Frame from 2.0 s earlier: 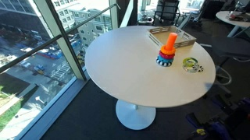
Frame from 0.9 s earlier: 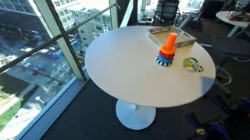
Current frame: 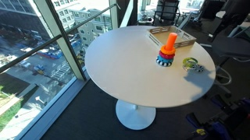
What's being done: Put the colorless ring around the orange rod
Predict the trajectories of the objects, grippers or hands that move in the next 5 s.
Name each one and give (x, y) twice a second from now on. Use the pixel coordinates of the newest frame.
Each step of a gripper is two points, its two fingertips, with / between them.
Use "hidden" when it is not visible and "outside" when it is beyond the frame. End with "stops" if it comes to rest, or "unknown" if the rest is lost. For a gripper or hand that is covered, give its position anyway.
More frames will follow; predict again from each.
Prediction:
clear plastic ring: (191, 66) (191, 66) (191, 66) (191, 66) (191, 66) (191, 66) (191, 66) (191, 66) (191, 65) (190, 64) (191, 59)
gripper: (226, 36)/(210, 41) (224, 37)/(209, 42) (219, 42)/(204, 47) (214, 48)/(200, 52) (209, 53)/(195, 57) (207, 56)/(193, 60) (205, 59)/(192, 64) (205, 61)/(193, 65) (200, 64)/(196, 65) (197, 63)/(193, 64) (198, 58)/(194, 59)

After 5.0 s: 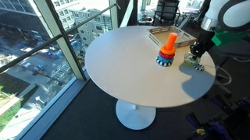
clear plastic ring: (191, 59) (196, 49) (197, 40) (195, 33) (194, 26) (192, 26) (191, 26) (189, 26) (185, 26) (180, 28) (176, 30)
gripper: (198, 58)/(194, 59) (203, 49)/(199, 50) (205, 39)/(201, 40) (205, 31)/(200, 31) (200, 28)/(196, 28) (199, 28)/(194, 28) (198, 28)/(194, 29) (196, 28)/(192, 28) (192, 28)/(187, 28) (187, 30)/(183, 30) (183, 32)/(179, 32)

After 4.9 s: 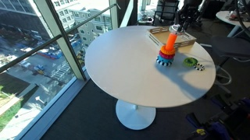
clear plastic ring: (177, 30) (176, 32) (175, 32) (174, 35) stops
gripper: (184, 32)/(180, 32) (183, 33)/(178, 34) (182, 34)/(178, 34) (187, 33)/(175, 34) (187, 31)/(173, 32) (185, 29)/(171, 29) (181, 27)/(167, 27) (176, 29)/(163, 28) (174, 30)/(160, 29) (173, 31)/(159, 29) (171, 31)/(158, 29)

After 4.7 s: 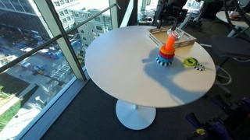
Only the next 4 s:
clear plastic ring: (173, 35) (173, 35) (173, 35) (172, 36) (171, 40) (169, 45) (168, 47) stops
gripper: (172, 30)/(159, 29) (171, 31)/(157, 30) (171, 32)/(157, 31) (170, 33)/(157, 31) (171, 32)/(158, 31) (182, 27)/(168, 28) (203, 18)/(187, 20) (233, 5)/(215, 7) outside

